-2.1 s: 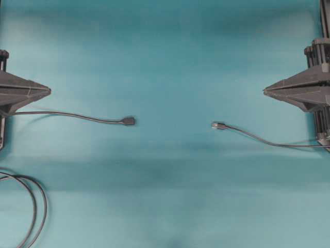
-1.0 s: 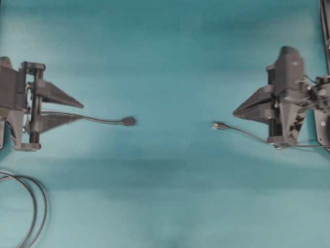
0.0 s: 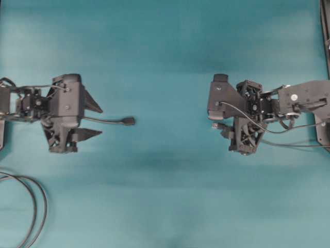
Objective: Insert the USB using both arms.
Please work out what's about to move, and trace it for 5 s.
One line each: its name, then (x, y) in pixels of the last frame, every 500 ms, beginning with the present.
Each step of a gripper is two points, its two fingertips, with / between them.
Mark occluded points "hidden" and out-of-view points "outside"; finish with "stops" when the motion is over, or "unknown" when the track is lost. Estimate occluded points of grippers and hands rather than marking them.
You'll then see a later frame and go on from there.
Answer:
robot's left gripper: (101, 107)/(100, 133) (107, 105)/(106, 132) (106, 105)/(105, 132) (106, 106)/(106, 132) (112, 108)/(111, 133) (122, 108)/(122, 133) (125, 106)/(125, 131) (127, 108)/(127, 131) (128, 115)/(128, 126) (131, 118)/(131, 125) (122, 124)/(122, 131)
robot's right gripper: (221, 136)/(224, 116) (221, 137)/(224, 117) (219, 137)/(222, 118) (218, 134)/(220, 120) (218, 135)/(219, 125) (217, 136)/(218, 126) (217, 136)/(218, 126) (216, 136)/(218, 126) (216, 136)/(217, 126) (216, 137)/(217, 127) (215, 140)/(216, 132)

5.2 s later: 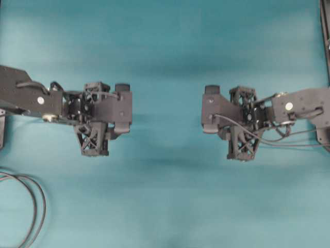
black female USB cable connector: hidden hidden (114, 125) (131, 116) (147, 107) (154, 108) (157, 108) (158, 107) stops
male USB cable plug with metal tip: hidden hidden (207, 95) (200, 93) (192, 92) (179, 97) (172, 99) stops
robot's left gripper: (121, 123)/(121, 131) (114, 127)/(115, 134) (113, 120)/(112, 125) (125, 119)/(123, 120) (147, 105)/(146, 105) (154, 108)/(154, 107) (157, 106)/(157, 106) (157, 103)/(157, 103) (159, 102)/(159, 102) (161, 101)/(162, 101) (162, 101)/(163, 101)
robot's right gripper: (219, 136)/(219, 128) (212, 120)/(211, 111) (210, 104)/(208, 94) (215, 95)/(214, 87) (198, 97)/(196, 92) (186, 101)/(183, 96) (180, 103)/(177, 98) (178, 104)/(175, 99) (178, 104)/(175, 99) (174, 105)/(171, 100) (172, 112)/(169, 107)

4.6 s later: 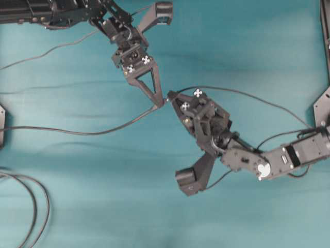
black female USB cable connector: (160, 104) (159, 106) (159, 107) (161, 107) (161, 108) (158, 122) (162, 126) (164, 121) (165, 123) stops
male USB cable plug with metal tip: (171, 98) (170, 101) (170, 103) (173, 103) (172, 104) (169, 119) (172, 125) (174, 120) (175, 123) stops
robot's left gripper: (162, 100)/(163, 100) (162, 101)/(163, 101) (164, 102)/(164, 102) (167, 103)/(168, 103) (161, 106)/(162, 106) (159, 118)/(160, 123) (167, 119)/(168, 126) (167, 115)/(167, 122) (171, 115)/(171, 126) (170, 106)/(170, 130) (140, 102)/(142, 128)
robot's right gripper: (174, 105)/(171, 101) (172, 112)/(169, 108) (173, 113)/(169, 108) (177, 115)/(172, 102) (188, 120)/(188, 99) (201, 124)/(217, 95) (219, 111)/(240, 85) (220, 100)/(241, 76) (222, 99)/(243, 75) (228, 99)/(247, 75) (231, 121)/(242, 94)

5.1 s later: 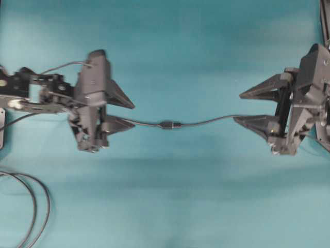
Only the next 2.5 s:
robot's left gripper: (132, 104)/(133, 131) (90, 81)/(90, 111) (80, 98)/(80, 126) (80, 104)/(79, 130) (77, 98)/(77, 125) (70, 88)/(71, 115)
robot's right gripper: (235, 124)/(243, 96) (236, 116)/(237, 87) (238, 132)/(236, 104) (237, 134)/(234, 107) (240, 120)/(240, 92) (241, 112)/(242, 84)

